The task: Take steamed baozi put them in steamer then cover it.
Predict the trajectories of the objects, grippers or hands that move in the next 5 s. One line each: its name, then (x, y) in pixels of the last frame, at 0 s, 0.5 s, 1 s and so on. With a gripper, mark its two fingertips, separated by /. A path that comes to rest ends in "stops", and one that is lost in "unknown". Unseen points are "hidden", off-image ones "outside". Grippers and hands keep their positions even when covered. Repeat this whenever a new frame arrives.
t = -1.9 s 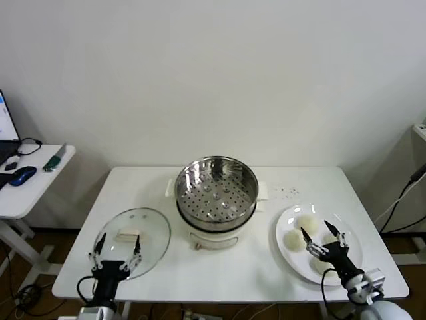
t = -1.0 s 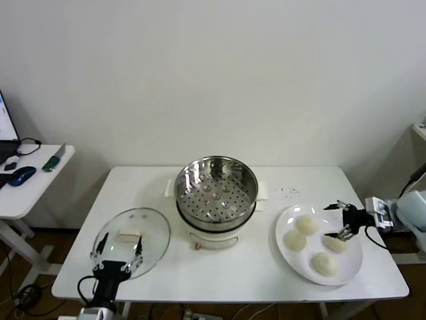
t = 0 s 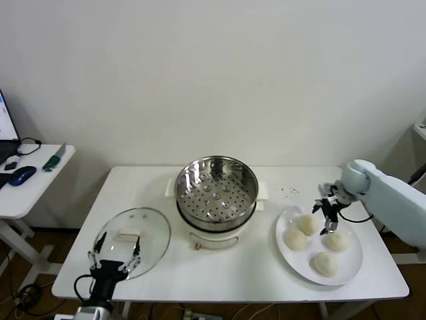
white baozi: (307, 225) (307, 225) (299, 202) (292, 180) (263, 159) (229, 164) (220, 177) stops
robot's right gripper: (315, 215)/(322, 237) (307, 216)/(315, 237) (308, 217)/(315, 234) (296, 181)/(308, 197) (253, 154)/(273, 163) (217, 164)/(238, 167) (213, 179)/(233, 179) (212, 176)/(234, 176) (226, 156)/(250, 162) (271, 165)/(287, 185) (303, 207)/(312, 231)

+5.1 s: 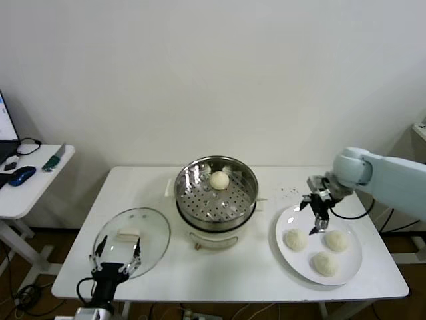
white baozi: (295, 240) (295, 240) (295, 240) (296, 234) (295, 210) (269, 167) (227, 166) (202, 187) (199, 195) stops
robot's right gripper: (304, 214)/(313, 238) (303, 228)/(310, 251) (299, 230)/(305, 253) (298, 232)/(303, 251) (299, 203)/(303, 221) (274, 156)/(277, 174) (228, 158)/(231, 176) (206, 181)/(210, 199) (202, 183)/(208, 205) (221, 171)/(228, 192) (277, 185)/(286, 208)

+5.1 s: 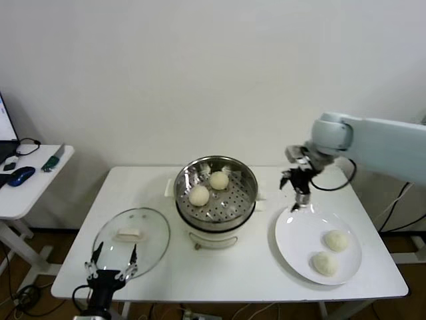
white baozi: (325, 264) (325, 264) (325, 264) (325, 264) (320, 248) (309, 232) (272, 213) (234, 193) (224, 198) (220, 208) (219, 210)
robot's right gripper: (287, 192)/(297, 216) (324, 231)/(337, 256) (328, 249)/(341, 275) (323, 253)/(335, 278) (323, 252)/(333, 272) (306, 217)/(321, 234) (267, 171)/(288, 181) (224, 184)/(246, 185) (210, 207)/(231, 205) (211, 212)/(234, 209) (210, 196)/(236, 196)

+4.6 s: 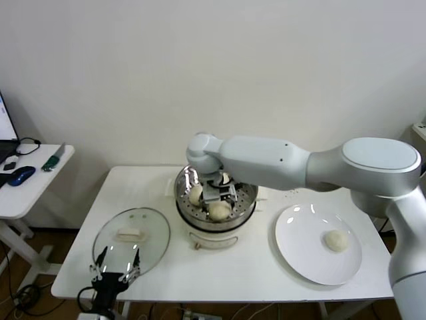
white baozi: (336, 241) (336, 241) (336, 241) (336, 241) (336, 241) (335, 241) (327, 229) (315, 210) (303, 190) (263, 170) (238, 176)
robot's left gripper: (109, 244)/(140, 246) (108, 245)/(139, 247) (109, 246)/(140, 248) (111, 245)/(143, 246) (111, 248)/(142, 248) (111, 249)/(142, 250) (112, 251)/(143, 251) (112, 251)/(143, 251) (117, 250)/(148, 250) (122, 249)/(153, 251) (119, 249)/(150, 251)
robot's right gripper: (210, 212)/(235, 209) (213, 190)/(238, 192) (255, 164)/(271, 183) (304, 193)/(313, 216) (329, 222)/(340, 245) (334, 230)/(345, 253) (334, 231)/(345, 253) (333, 228)/(341, 246) (308, 189)/(314, 207) (264, 160)/(268, 177) (238, 168)/(242, 186)

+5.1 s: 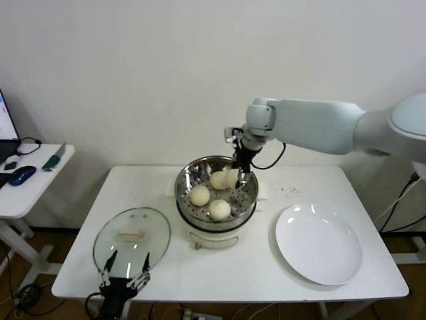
white baozi: (234, 178) (236, 188) (237, 190) (238, 192) stops
robot's left gripper: (119, 248)/(150, 250) (119, 247)/(150, 249) (119, 245)/(150, 248) (119, 243)/(150, 245) (117, 230)/(149, 235) (116, 220)/(148, 227) (118, 218)/(143, 233) (127, 226)/(139, 244) (127, 224)/(132, 241) (126, 216)/(131, 232) (127, 209)/(131, 226)
robot's right gripper: (236, 172)/(240, 189) (238, 181)/(242, 198) (241, 180)/(247, 200) (241, 166)/(247, 187) (242, 150)/(239, 173) (265, 146)/(251, 165) (295, 164)/(274, 176) (311, 194)/(289, 201) (318, 209)/(295, 214) (320, 214)/(297, 219) (316, 219)/(294, 225)

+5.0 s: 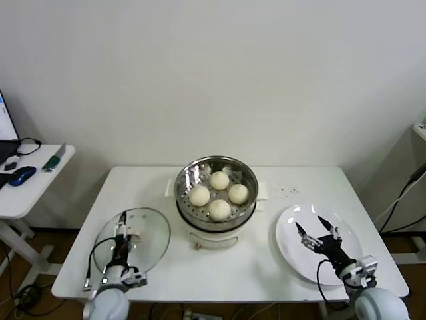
glass lid with white handle: (132, 243) (124, 238) (115, 233) (120, 223) (144, 206) (169, 189) (199, 184) (216, 187) stops
robot's left gripper: (127, 209)/(131, 226) (130, 212)/(133, 222) (126, 214)/(127, 216) (103, 194)/(104, 196) (112, 169)/(113, 171) (159, 156)/(159, 158) (201, 157)/(201, 159) (218, 162)/(218, 164) stops
robot's right gripper: (316, 219)/(294, 225) (311, 221)/(289, 228) (310, 220)/(288, 227) (317, 214)/(295, 222) (312, 210)/(290, 218) (316, 209)/(294, 218) (321, 211)/(299, 219) (321, 210)/(298, 217) (319, 209)/(297, 216) (317, 209)/(295, 216) (316, 208)/(294, 216)

